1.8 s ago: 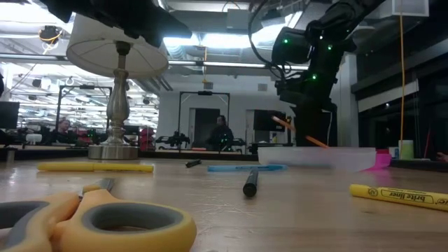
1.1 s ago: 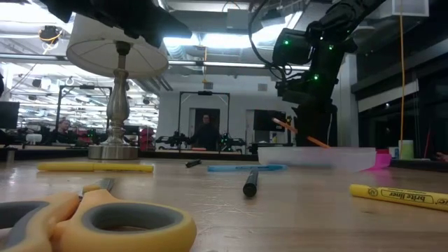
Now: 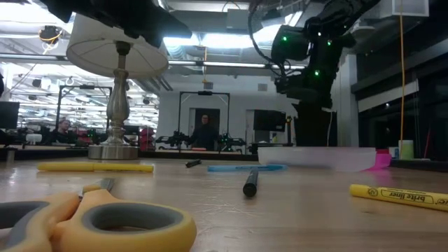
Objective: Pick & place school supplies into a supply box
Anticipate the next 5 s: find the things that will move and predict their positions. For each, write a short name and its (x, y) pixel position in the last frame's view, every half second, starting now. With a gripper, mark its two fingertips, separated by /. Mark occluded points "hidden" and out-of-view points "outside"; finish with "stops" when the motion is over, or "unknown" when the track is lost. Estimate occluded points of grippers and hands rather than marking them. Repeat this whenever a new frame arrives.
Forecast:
yellow highlighter: (95, 167) (95, 167) (95, 167) (95, 167) (95, 167) (95, 167) (93, 167) (92, 167) (110, 131) (132, 85) (161, 47)
robot's left gripper: (190, 34)/(187, 30) (189, 35)/(186, 29) (182, 41)/(181, 35) (162, 80)/(163, 76) (129, 113)/(130, 111) (110, 153)/(107, 156) (99, 167)/(95, 170) (97, 169)/(95, 170) (106, 145)/(106, 145) (136, 77)/(136, 76) (163, 46)/(162, 46)
robot's right gripper: (300, 140)/(302, 139) (276, 94)/(276, 94) (264, 90)/(264, 90) (257, 75)/(257, 76) (257, 76)/(257, 76) (257, 75)/(257, 76) (256, 74)/(256, 75) (256, 74)/(256, 75) (256, 74)/(256, 75) (257, 76)/(257, 77) (258, 79)/(258, 80)

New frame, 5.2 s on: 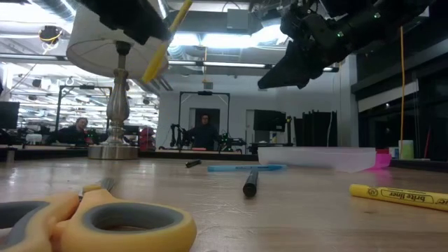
yellow highlighter: (168, 39) (181, 19) (194, 23) (208, 26) (215, 27) (218, 25) (221, 24) (224, 25) (225, 26) stops
robot's left gripper: (170, 37)/(170, 37) (187, 8)/(186, 7) (214, 15)/(214, 14) (217, 21)/(216, 20) (217, 23)/(217, 22) (222, 17)/(222, 17) (222, 20)/(222, 19) (226, 21)/(226, 21) (226, 24)/(226, 23) (226, 29)/(226, 28) (226, 29)/(226, 29)
robot's right gripper: (258, 85)/(258, 86) (255, 94)/(255, 94) (249, 74)/(249, 76) (246, 24)/(245, 26) (245, 6)/(244, 8) (240, 6)/(239, 8) (240, 1)/(237, 13) outside/(236, 11) (223, 8)/(223, 20) (220, 14)/(221, 23) (221, 14)/(221, 16)

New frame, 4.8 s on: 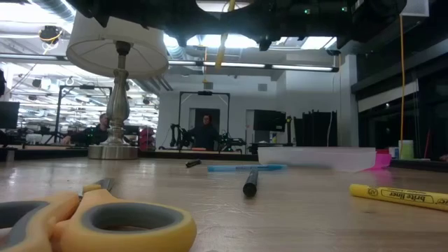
yellow highlighter: (225, 29) (225, 27) (226, 14) (233, 10) (240, 29) (251, 64) (272, 79) (289, 83) (303, 99) (315, 120) (315, 131)
robot's left gripper: (226, 30)/(226, 29) (226, 27)/(226, 25) (216, 11)/(216, 3) outside (178, 21)/(177, 21) (175, 39)/(175, 39) (174, 44)/(174, 44) stops
robot's right gripper: (220, 16)/(220, 19) (221, 10)/(221, 13) outside/(221, 2) outside/(228, 1) (233, 9)/(233, 12) (239, 64)/(240, 65) (268, 76)/(269, 76) (281, 82)/(283, 83) (295, 90)/(296, 91) (302, 119)/(303, 119) (304, 138)/(305, 138)

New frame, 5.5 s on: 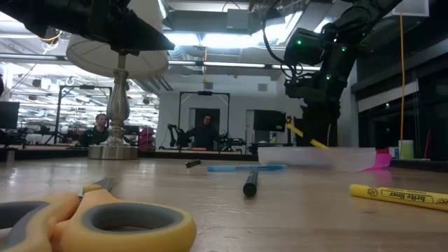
robot's left gripper: (174, 45)/(174, 45) (174, 46)/(174, 45) (174, 45)/(174, 45) (174, 45)/(174, 45) (166, 16)/(165, 16) (172, 26)/(172, 26) stops
robot's right gripper: (304, 144)/(305, 144) (304, 144)/(305, 144) (304, 143)/(306, 144) (287, 104)/(287, 104) (312, 46)/(312, 46) (423, 47)/(423, 47) outside outside (438, 49)/(437, 63) (414, 139)/(412, 136) (433, 202)/(427, 189)

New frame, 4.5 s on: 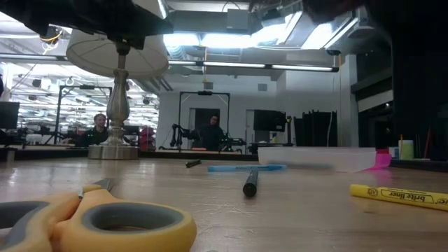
yellow Brite Liner highlighter: (409, 197) (409, 197) (407, 200) (407, 202) (411, 188) (402, 110) (374, 32) (351, 50) (324, 62) (309, 61) (296, 65)
robot's right gripper: (414, 139)/(412, 136) (433, 202)/(427, 189) outside/(447, 235) outside (446, 198)/(441, 195) (439, 119)/(433, 120) (349, 24)/(348, 27) (321, 44)/(321, 46) (314, 49)/(314, 50) (297, 37)/(296, 39) (286, 52)/(286, 54)

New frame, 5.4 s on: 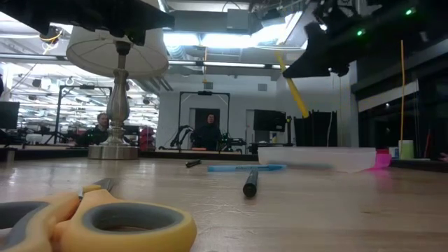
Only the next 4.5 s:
yellow Brite Liner highlighter: (292, 85) (294, 95) (312, 109) (313, 123) (311, 142) (310, 150) hidden hidden hidden hidden
robot's left gripper: (174, 21)/(174, 20) (174, 21)/(174, 20) (174, 21)/(174, 21) (174, 21)/(174, 20) (174, 21)/(174, 21) (174, 21)/(174, 20) (174, 23)/(174, 23) (166, 53)/(166, 53) (134, 51)/(134, 51) (98, 44)/(98, 44)
robot's right gripper: (283, 75)/(284, 76) (286, 88)/(287, 88) (300, 105)/(301, 105) (303, 116)/(303, 116) (300, 147)/(300, 147) (300, 150)/(302, 149) (297, 146)/(300, 145) (260, 109)/(261, 109) (241, 103)/(241, 104) (234, 89)/(234, 90)

